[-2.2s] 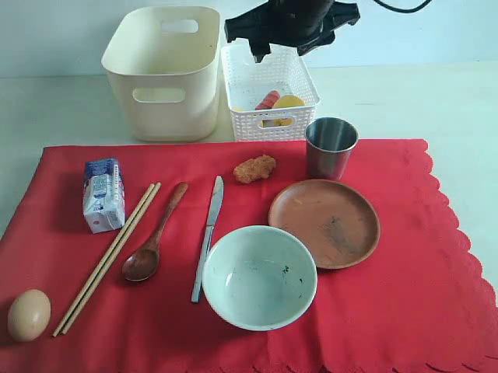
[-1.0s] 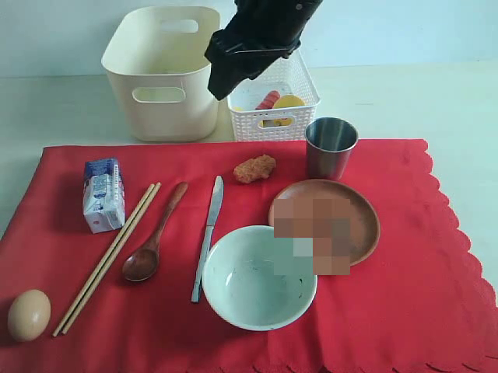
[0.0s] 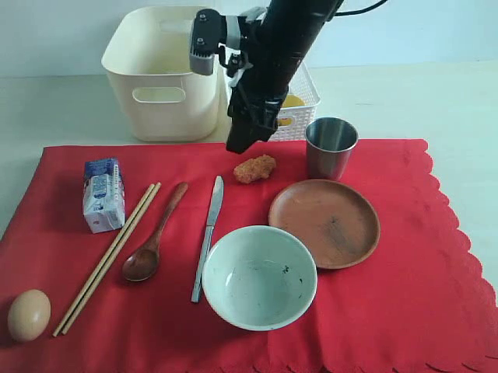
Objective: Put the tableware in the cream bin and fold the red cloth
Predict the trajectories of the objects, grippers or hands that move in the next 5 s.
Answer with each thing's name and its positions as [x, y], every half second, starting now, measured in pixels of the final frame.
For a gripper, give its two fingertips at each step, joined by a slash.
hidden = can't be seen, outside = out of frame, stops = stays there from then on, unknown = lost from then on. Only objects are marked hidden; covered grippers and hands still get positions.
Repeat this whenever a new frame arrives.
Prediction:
fried chicken nugget: [255, 169] [255, 169] [255, 169] [254, 169] [255, 166] [257, 161] [261, 157] [252, 133] [247, 100] [258, 81] [266, 81]
robot's right gripper: [231, 151]/[232, 118] [253, 175]/[248, 143] [253, 180]/[249, 147] [254, 190]/[250, 158] [252, 184]/[250, 161] [251, 176]/[252, 152] [255, 171]/[259, 148] [237, 154]/[248, 133] [220, 103]/[249, 92] [238, 72]/[269, 68] [245, 80]/[274, 82]

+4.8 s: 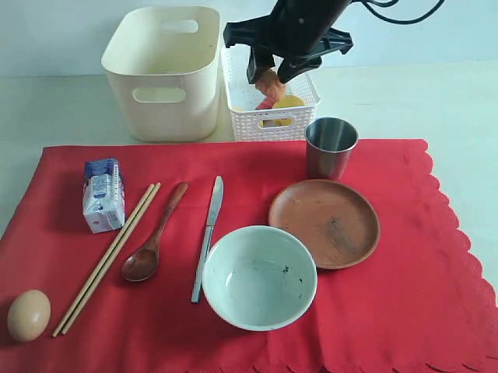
fried chicken nugget: [269, 82] [261, 79] [254, 80] [256, 85] [258, 97] [254, 104] stops
robot's right gripper: [248, 79]/[278, 79] [241, 73]/[270, 76] [238, 74]/[265, 77] [240, 78]/[265, 78] [240, 89]/[267, 89] [238, 50]/[276, 50] [258, 75]/[300, 73] [241, 72]/[283, 71] [218, 68]/[260, 69] [124, 101]/[173, 96] [45, 109]/[105, 102]

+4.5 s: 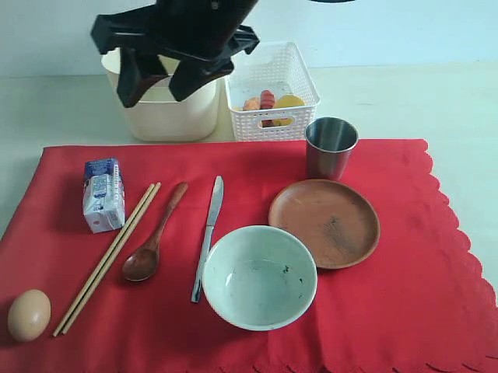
blue and white milk carton: [103, 195] [103, 195] [103, 195] [103, 195] [103, 195] [103, 195] [103, 195] [103, 195] [102, 188] [98, 171] [66, 97]
robot's right gripper: [124, 101]/[173, 96] [45, 109]/[105, 102] [34, 143]/[94, 137] [52, 214]/[108, 191] [62, 213]/[126, 184] [48, 177]/[109, 150] [64, 190]/[121, 163] [75, 203]/[136, 174] [81, 211]/[134, 185] [78, 182]/[116, 165] [34, 101]/[80, 84]

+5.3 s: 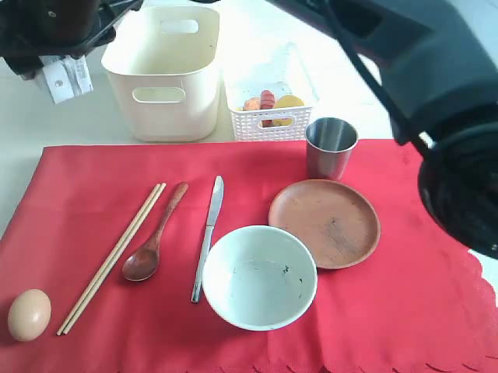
blue and white milk carton: [60, 71] [113, 28] [145, 2] hidden hidden hidden [286, 76] [276, 86] [258, 89] stops
robot's right gripper: [25, 71]/[74, 52] [52, 45]/[98, 21] outside outside outside [282, 32]/[314, 24] [268, 75]/[296, 68] [258, 85]/[286, 82] [252, 57]/[292, 54] [266, 38]/[305, 35] [283, 51]/[319, 47]

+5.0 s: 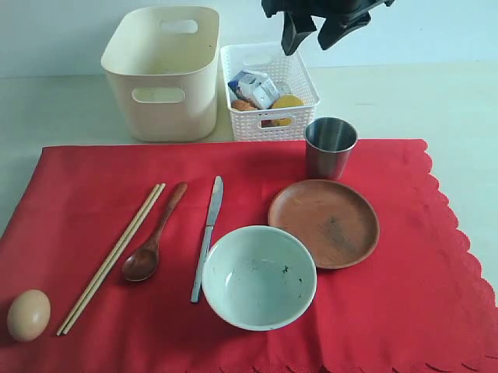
robot's right gripper: [283, 51]/[319, 47] [314, 63]/[350, 55] [334, 89]/[372, 81] [379, 109]/[421, 96] [445, 84]/[492, 62] outside outside [483, 87]/[484, 87] [484, 83]/[485, 83] [484, 83]/[485, 83] outside

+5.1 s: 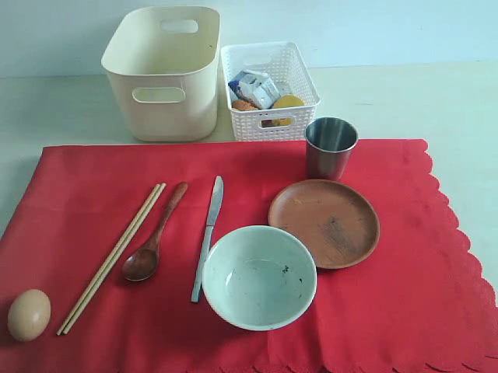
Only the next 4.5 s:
brown egg: [29, 315] [29, 315] [29, 315] [28, 314] [30, 268] [52, 159] [117, 85] [204, 49] [259, 38] [267, 64]
robot's left gripper: outside outside outside/[46, 313] [10, 315]/[58, 310] [27, 296]/[62, 295] [31, 155]/[64, 156] [121, 61]/[153, 74] [222, 36]/[252, 43] [265, 34]/[292, 42] [266, 71]/[291, 79]

